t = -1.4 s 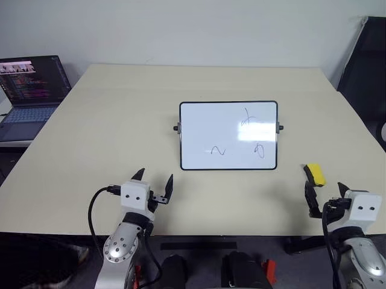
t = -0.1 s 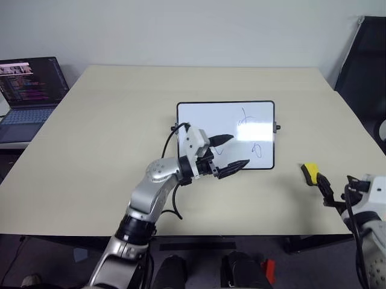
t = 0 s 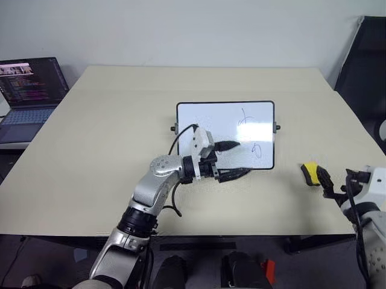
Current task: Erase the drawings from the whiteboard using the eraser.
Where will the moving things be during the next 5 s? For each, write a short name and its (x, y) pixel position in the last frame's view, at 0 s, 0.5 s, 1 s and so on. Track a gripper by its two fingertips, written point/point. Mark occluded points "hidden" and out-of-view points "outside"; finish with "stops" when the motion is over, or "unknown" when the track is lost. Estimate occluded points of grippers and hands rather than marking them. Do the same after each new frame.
yellow and black eraser: (312, 175) (312, 175) (312, 175) (313, 174) (317, 173) (319, 160) (283, 127) (256, 108) (236, 122) (242, 118) (248, 124)
left gripper: (240, 143)/(252, 169) (240, 150)/(249, 176) (239, 157)/(247, 183) (239, 160)/(246, 187) (237, 157)/(244, 183) (231, 146)/(240, 171) (217, 132)/(231, 154) (208, 125)/(224, 145) (199, 122)/(216, 141) (198, 121)/(215, 140) (203, 121)/(219, 140)
right gripper: (318, 166)/(346, 169) (311, 168)/(339, 168) (304, 170)/(331, 167) (301, 169)/(323, 167) (305, 166)/(326, 165) (307, 152)/(326, 153) (273, 122)/(290, 122) (246, 105)/(263, 104) (225, 119)/(241, 117) (231, 114)/(248, 113) (237, 121)/(253, 120)

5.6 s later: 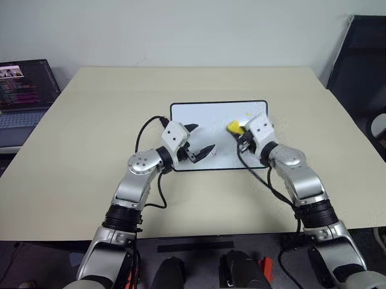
yellow and black eraser: (238, 131) (249, 129) (259, 114) (237, 128) (222, 145) (237, 132) (252, 133) (263, 136) (255, 153) (254, 162) (255, 154)
left gripper: (198, 125)/(215, 144) (200, 124)/(217, 143) (202, 122)/(219, 141) (200, 124)/(217, 143) (199, 126)/(216, 145) (209, 133)/(225, 153) (215, 143)/(231, 163) (217, 147)/(233, 168) (216, 148)/(232, 169) (213, 148)/(230, 169) (202, 153)/(221, 172)
right gripper: (228, 130)/(244, 126) (237, 127)/(253, 125) (248, 111)/(265, 110) (227, 127)/(242, 123) (213, 146)/(226, 140) (226, 130)/(242, 127) (240, 129)/(257, 128) (252, 132)/(269, 132) (244, 151)/(260, 149) (242, 159)/(258, 157) (243, 151)/(259, 149)

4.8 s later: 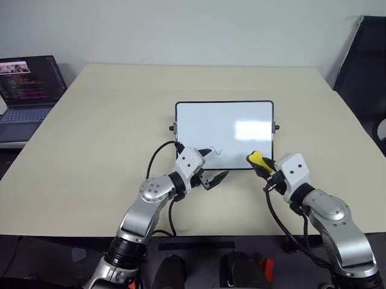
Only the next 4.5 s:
yellow and black eraser: (259, 162) (249, 143) (224, 146) (213, 159) (224, 146) (243, 140) (291, 151) (313, 165) (312, 173) (313, 175)
left gripper: (212, 150)/(229, 170) (188, 158)/(209, 173) (177, 158)/(200, 171) (173, 156)/(196, 169) (176, 154)/(199, 168) (190, 152)/(211, 168) (217, 150)/(231, 172) (236, 157)/(242, 184) (237, 162)/(241, 189) (217, 156)/(228, 178)
right gripper: (247, 158)/(263, 157) (237, 140)/(253, 138) (214, 146)/(229, 140) (204, 160)/(217, 153) (214, 145)/(228, 141) (233, 138)/(248, 135) (279, 147)/(298, 146) (300, 159)/(320, 158) (295, 166)/(320, 162) (297, 166)/(326, 163)

